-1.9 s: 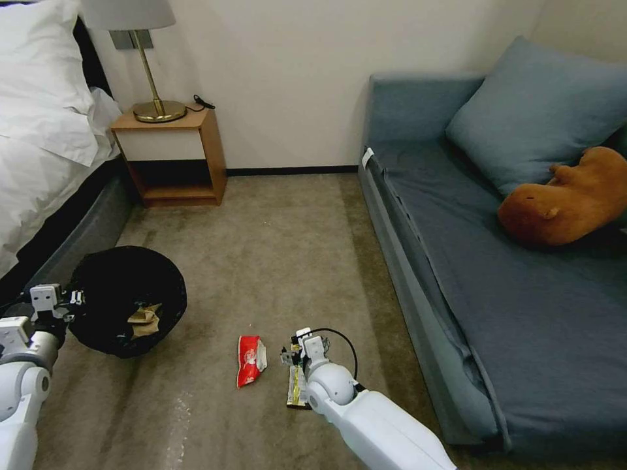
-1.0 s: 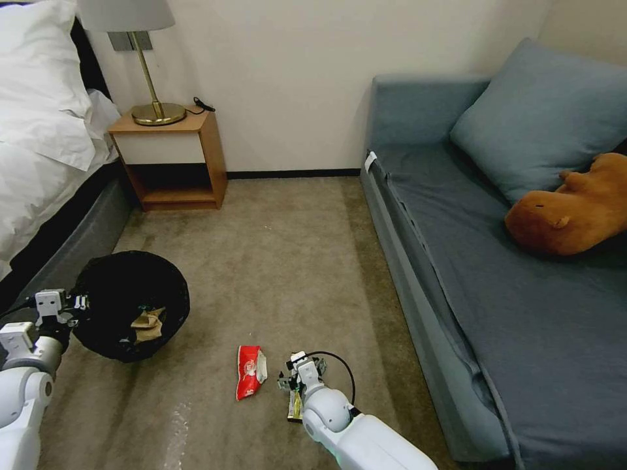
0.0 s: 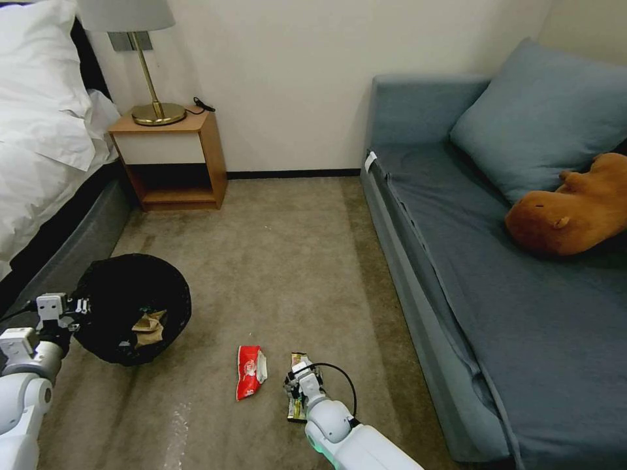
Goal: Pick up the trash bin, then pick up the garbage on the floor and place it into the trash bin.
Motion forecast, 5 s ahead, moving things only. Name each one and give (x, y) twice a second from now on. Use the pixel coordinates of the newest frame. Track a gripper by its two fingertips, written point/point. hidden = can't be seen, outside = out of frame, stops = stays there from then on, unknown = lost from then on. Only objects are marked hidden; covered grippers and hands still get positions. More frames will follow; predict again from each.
trash bin with black liner: (131, 309) (132, 307) (132, 305) (140, 305) (155, 308) (172, 312) (184, 316) (195, 321) (195, 322) (193, 321) (179, 319)
yellow snack wrapper: (299, 387) (301, 385) (302, 382) (282, 356) (240, 319) (199, 289) (206, 297) (211, 311) (208, 314) (203, 313) (188, 310)
crumpled brown paper: (149, 328) (150, 326) (151, 324) (159, 324) (171, 327) (185, 332) (196, 336) (205, 342) (206, 343) (204, 344) (190, 340)
robot's left gripper: (86, 288)/(89, 288) (84, 283)/(87, 283) (88, 283)/(90, 283) (98, 286)/(100, 286) (111, 285)/(113, 285) (131, 289)/(133, 289) (146, 293)/(148, 293) (157, 297)/(159, 297) (161, 301)/(163, 301) (159, 300)/(161, 300) (139, 295)/(141, 295)
robot's right gripper: (310, 368)/(288, 380) (307, 378)/(295, 385) (306, 377)/(306, 377) (287, 346)/(287, 346) (249, 312)/(249, 312) (196, 276)/(196, 277) (208, 287)/(208, 288) (209, 305)/(209, 305) (219, 307)/(200, 317) (226, 305)/(192, 323) (230, 292)/(195, 308)

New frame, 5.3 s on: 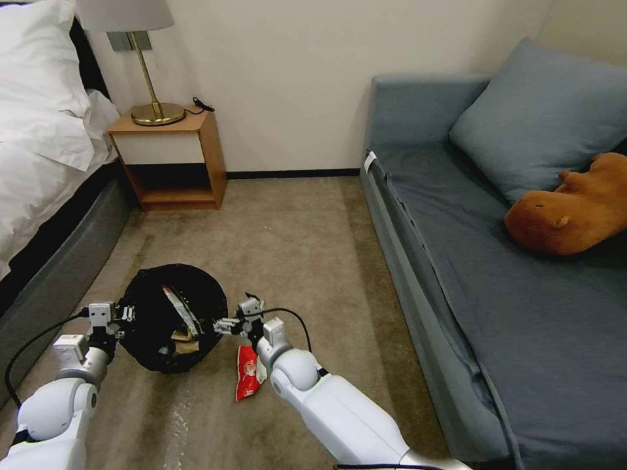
trash bin with black liner: (172, 318) (160, 315) (148, 313) (145, 312) (152, 315) (149, 317) (142, 316) (135, 316) stops
yellow snack wrapper: (182, 310) (171, 308) (160, 306) (157, 305) (163, 308) (161, 310) (153, 310) (146, 309) stops
crumpled brown paper: (185, 340) (173, 337) (163, 335) (161, 335) (167, 338) (164, 340) (157, 339) (151, 338) stops
robot's left gripper: (133, 295)/(135, 295) (116, 296)/(118, 295) (105, 291)/(108, 291) (100, 294)/(102, 294) (108, 294)/(111, 294) (104, 296)/(107, 296) (95, 296)/(98, 295) (89, 295)/(92, 294) (84, 294)/(87, 294) (85, 295)/(88, 294) (90, 294)/(92, 294)
robot's right gripper: (245, 295)/(211, 311) (266, 314)/(236, 331) (276, 331)/(246, 348) (276, 339)/(246, 356) (274, 347)/(245, 367) (272, 355)/(244, 377) (251, 354)/(229, 372) (242, 354)/(220, 376) (266, 335)/(242, 361) (262, 344)/(240, 372) (262, 358)/(247, 379)

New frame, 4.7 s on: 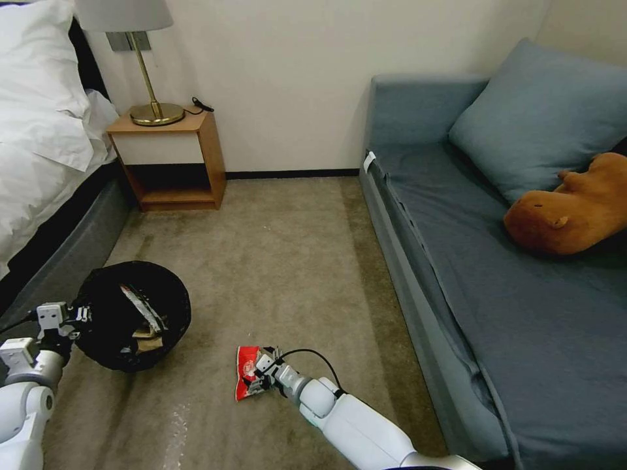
trash bin with black liner: (131, 315) (135, 314) (139, 314) (143, 314) (153, 315) (167, 318) (173, 320) (177, 322) (175, 321) (169, 315) (150, 306)
yellow snack wrapper: (143, 309) (147, 307) (151, 307) (155, 307) (164, 308) (177, 311) (183, 313) (185, 314) (184, 314) (178, 310) (161, 301)
red snack bag: (251, 372) (249, 372) (250, 340) (252, 308) (229, 284) (182, 280) (192, 308) (202, 320) (201, 319) (196, 312) (179, 298)
crumpled brown paper: (148, 338) (152, 337) (155, 337) (159, 337) (166, 337) (179, 340) (185, 343) (188, 346) (187, 345) (183, 338) (170, 327)
robot's left gripper: (87, 296)/(90, 295) (91, 294)/(94, 294) (91, 295)/(94, 295) (96, 293)/(98, 293) (108, 291)/(111, 291) (128, 294)/(131, 294) (136, 297)/(138, 297) (138, 299)/(141, 299) (137, 298)/(139, 298) (124, 294)/(127, 294) (103, 296)/(105, 295)
robot's right gripper: (265, 350)/(243, 378) (259, 361)/(249, 375) (257, 361)/(257, 361) (262, 327)/(261, 327) (256, 266)/(256, 266) (189, 271)/(189, 272) (207, 304)/(207, 304) (221, 309)/(207, 318) (222, 302)/(190, 322) (235, 278)/(199, 294) (280, 278)/(247, 289)

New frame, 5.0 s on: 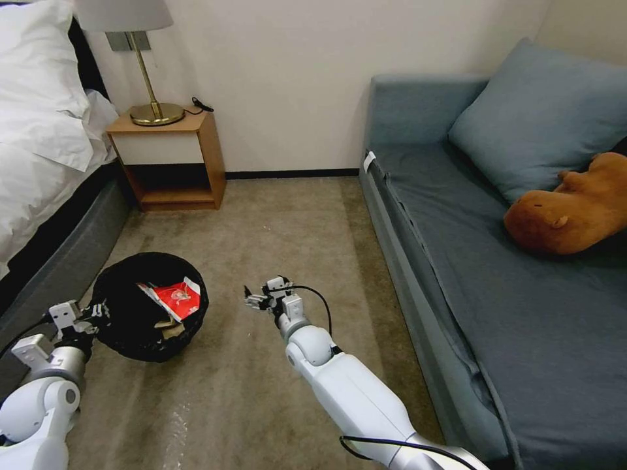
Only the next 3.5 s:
trash bin with black liner: (150, 306) (132, 309) (121, 326) (119, 336) stops
yellow snack wrapper: (161, 301) (141, 300) (134, 320) (134, 331) (129, 337) (129, 337) hidden hidden
red snack bag: (179, 298) (160, 293) (144, 308) (141, 320) (136, 325) (136, 325) (136, 325) hidden
crumpled brown paper: (170, 327) (157, 318) (144, 323) hidden hidden hidden hidden hidden
robot's left gripper: (103, 296)/(105, 295) (83, 308)/(85, 307) (69, 329)/(71, 327) (50, 339)/(71, 322) (6, 334)/(57, 310) (65, 292)/(113, 289) (126, 292)/(167, 297) (142, 292)/(180, 298)
robot's right gripper: (280, 278)/(247, 289) (308, 295)/(277, 306) (321, 306)/(291, 315) (322, 307)/(292, 316) (322, 302)/(292, 311) (321, 294)/(291, 302) (324, 285)/(294, 292) (324, 283)/(294, 288)

